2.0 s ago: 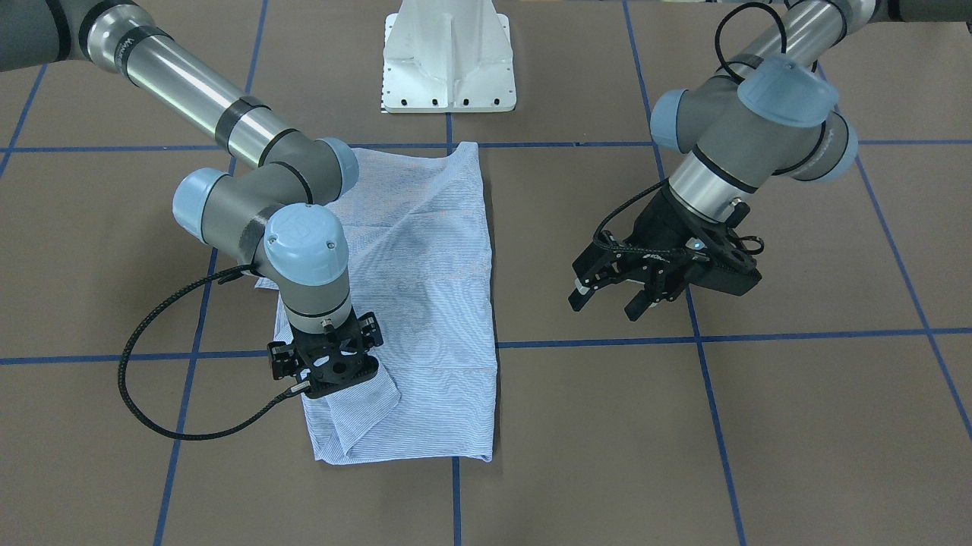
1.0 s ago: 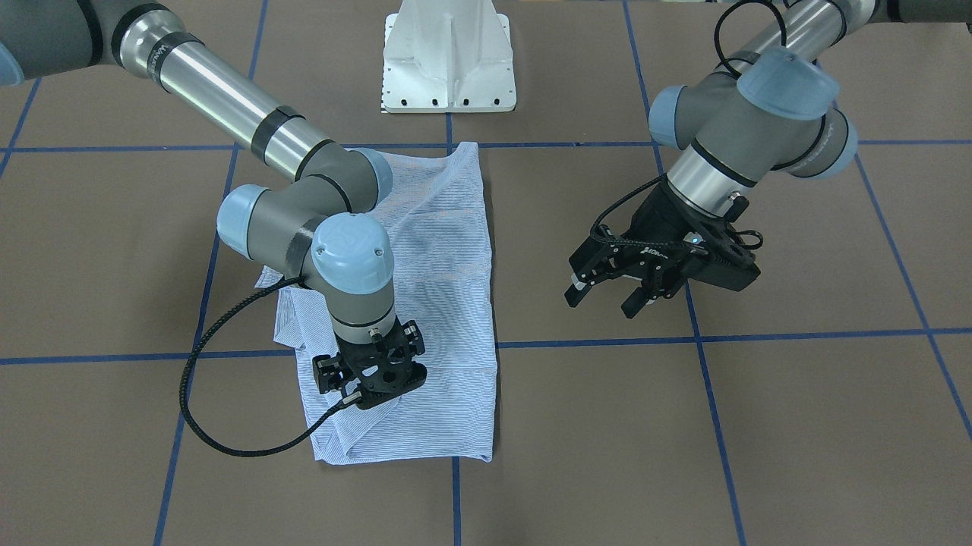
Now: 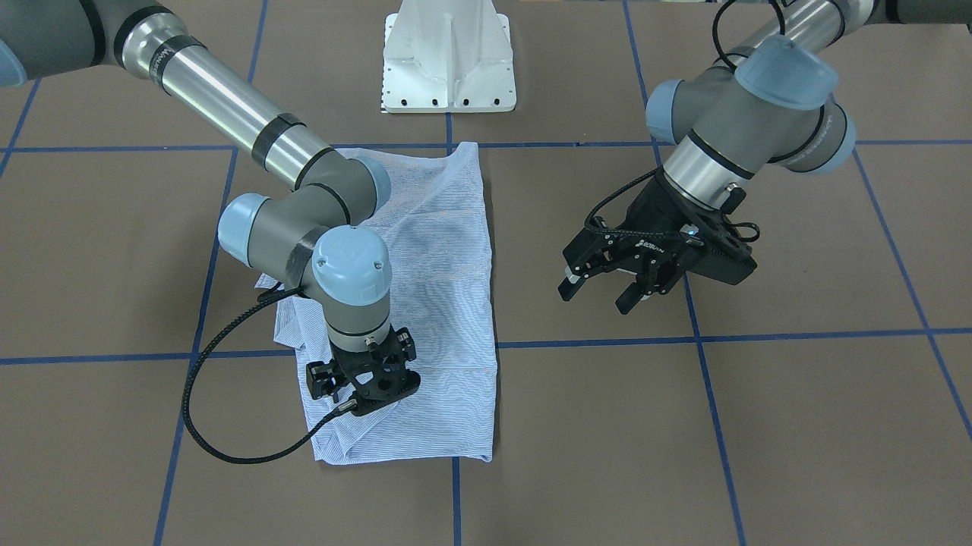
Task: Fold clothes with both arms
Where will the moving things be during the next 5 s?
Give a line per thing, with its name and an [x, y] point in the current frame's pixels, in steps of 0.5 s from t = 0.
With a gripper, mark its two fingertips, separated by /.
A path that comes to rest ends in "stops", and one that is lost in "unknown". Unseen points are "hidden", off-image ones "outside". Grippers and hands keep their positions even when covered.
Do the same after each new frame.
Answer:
robot's right gripper: [392, 373]/[338, 396] [379, 382]/[323, 406] [351, 398]/[293, 424] [326, 404]/[267, 430] [352, 404]/[293, 432] [359, 395]/[302, 422] [354, 391]/[298, 417] [346, 391]/[291, 417] [334, 398]/[278, 425] [318, 404]/[260, 430] [291, 407]/[231, 435]

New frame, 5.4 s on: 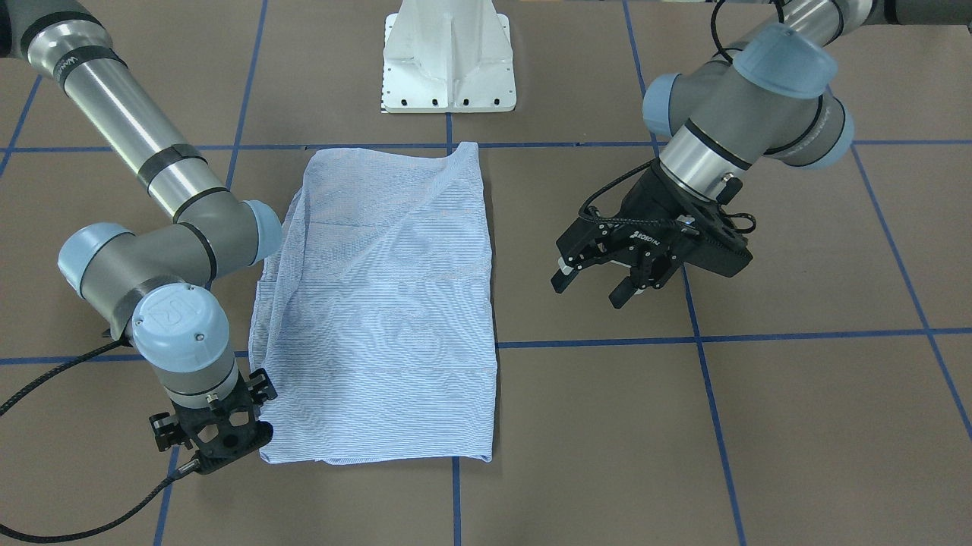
robot's left gripper: [610, 304]/[557, 289] [608, 302]/[555, 287] [574, 257]/[527, 246] [516, 177]/[477, 172] [494, 168]/[457, 169] [476, 165]/[450, 166] [466, 169]/[465, 169] [472, 178]/[471, 178] stops
robot's right gripper: [257, 411]/[196, 441] [267, 395]/[205, 427] [274, 328]/[214, 356] [297, 250]/[238, 268] [326, 207]/[270, 221] [328, 201]/[272, 213] [328, 200]/[273, 211] [378, 182]/[328, 181] [389, 168]/[350, 152] [376, 167]/[341, 145] [371, 168]/[337, 144]

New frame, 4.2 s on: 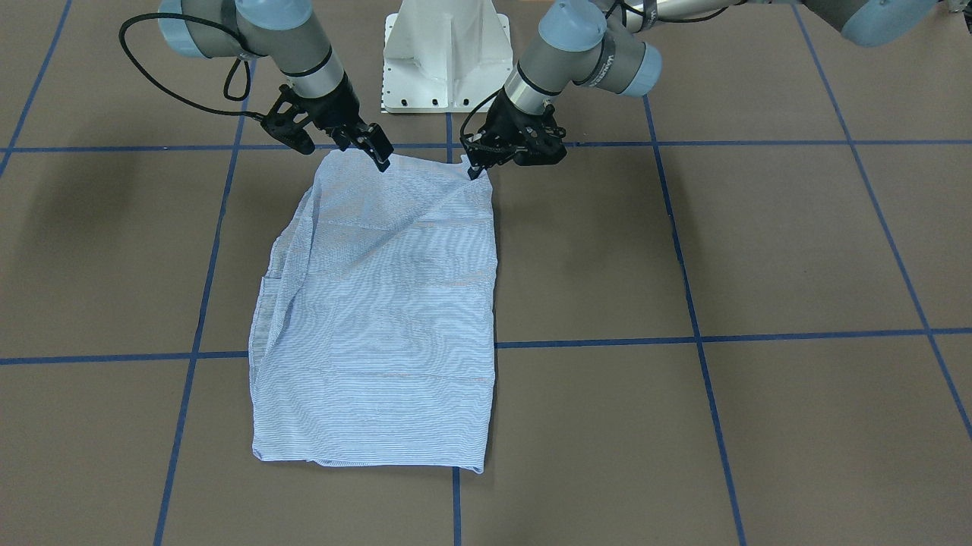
robot's right gripper: [385, 168]/[348, 150] [373, 167]/[339, 145] [371, 167]/[337, 143] [370, 168]/[337, 144] [371, 173]/[338, 149] [371, 174]/[340, 151] [367, 169]/[361, 165] [369, 172]/[361, 167] [376, 176]/[349, 155] stops

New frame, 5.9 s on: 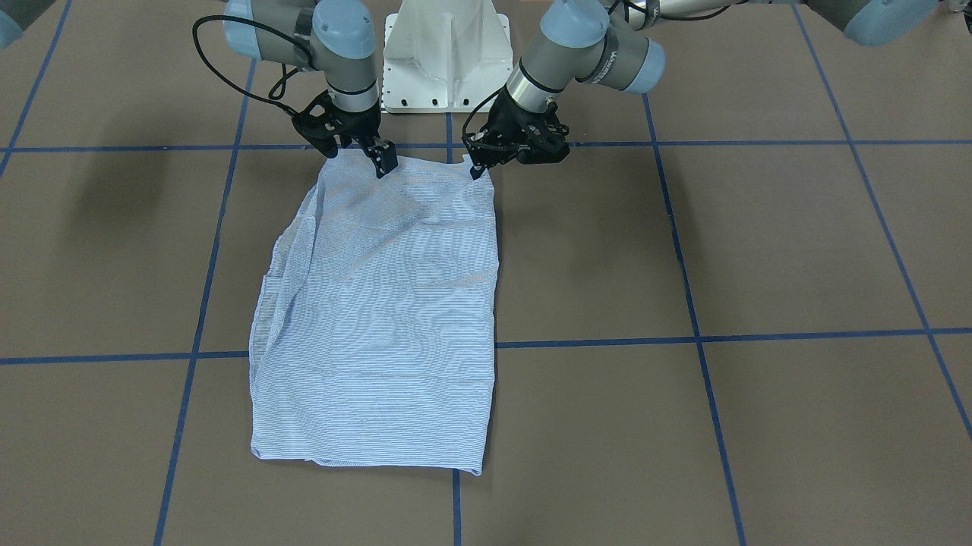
light blue striped shirt: [381, 317] [381, 316] [381, 316] [381, 315] [380, 313] [381, 308] [393, 288] [415, 229] [437, 169] [446, 151] [449, 153]
robot's left gripper: [474, 177]/[473, 177] [475, 177]/[474, 177] [474, 177]/[473, 177] [475, 177]/[474, 177] [474, 177]/[473, 177] [470, 170]/[469, 170] [463, 125]/[462, 125] [465, 75]/[464, 75] [474, 12]/[473, 12] outside [497, 23]/[496, 23]
robot's right gripper: [380, 175]/[348, 147] [379, 174]/[349, 149] [379, 173]/[350, 149] [371, 164]/[362, 156] [371, 164]/[364, 158] [370, 163]/[368, 161] [375, 141]/[374, 139] [375, 94]/[373, 93] [376, 44]/[374, 43] [368, 17]/[366, 17] [404, 53]/[402, 52]

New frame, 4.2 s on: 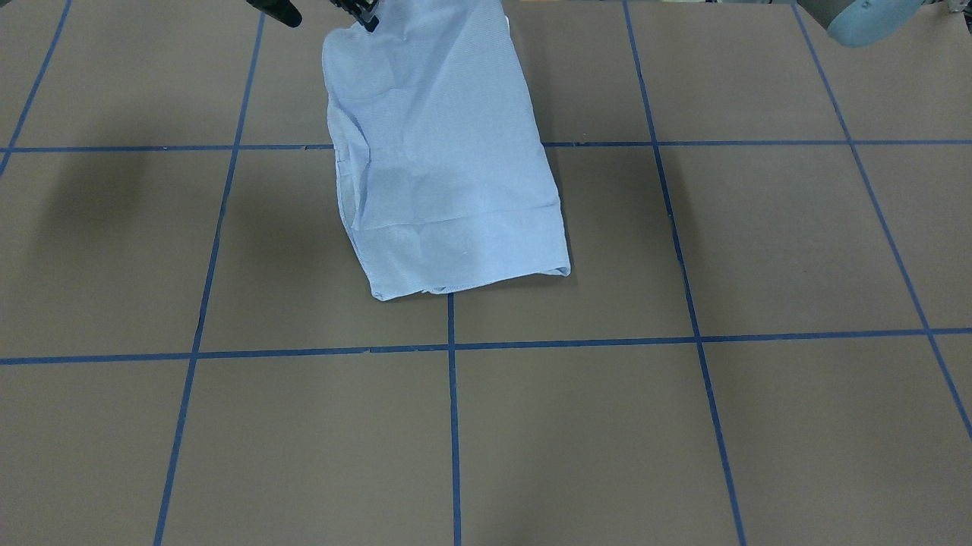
light blue striped shirt: [443, 150] [447, 152] [451, 159] [458, 182] [460, 191] [461, 199] [462, 206] stops
robot's left gripper: outside outside [503, 40]/[502, 40] [517, 95]/[516, 95] [522, 119]/[521, 119] [528, 144]/[527, 145] [547, 152]/[529, 162] [587, 162]/[549, 188] [634, 187]/[601, 217] [679, 202]/[644, 233] [627, 216]/[597, 251]
robot's right gripper: [373, 28]/[372, 27] [377, 27]/[375, 26] [408, 65]/[406, 64] [410, 128]/[408, 127] [432, 170]/[430, 169] [445, 201]/[442, 200] [447, 213]/[432, 205] [458, 218]/[413, 195] [471, 201]/[420, 185] [484, 194]/[432, 183] [468, 187]/[415, 177]

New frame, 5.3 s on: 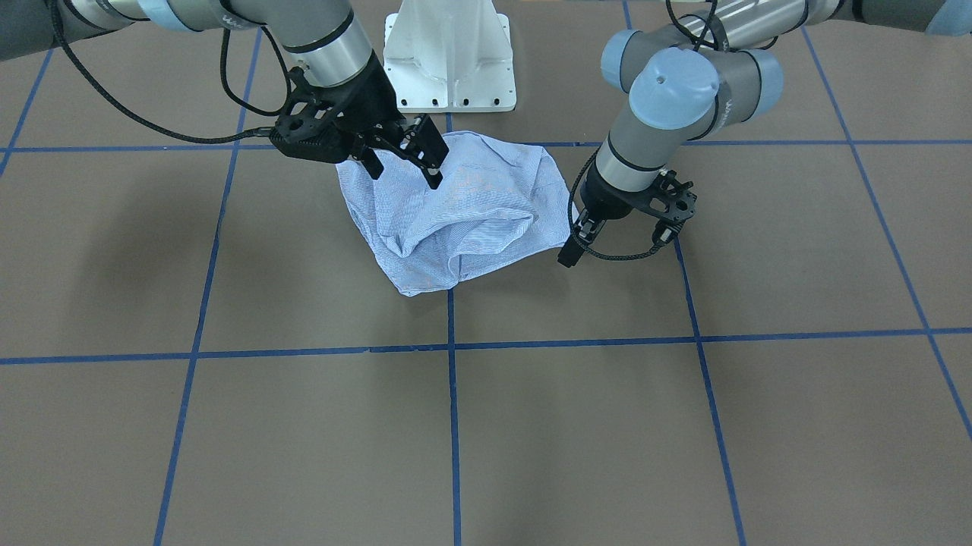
robot's left gripper: [590, 225]/[566, 262] [578, 211]/[547, 243] [582, 190]/[542, 205] [578, 201]/[529, 197] [589, 217]/[541, 196] [566, 214]/[521, 189] [563, 217]/[518, 185] [543, 232]/[504, 202] [534, 226]/[513, 208] [538, 178]/[538, 178] [555, 163]/[555, 162]
robot's right gripper: [438, 184]/[383, 176] [424, 185]/[369, 178] [422, 186]/[365, 182] [418, 187]/[360, 185] [416, 187]/[357, 186] [413, 184]/[354, 184] [405, 183]/[345, 184] [403, 182]/[344, 184] [402, 183]/[343, 184] stops

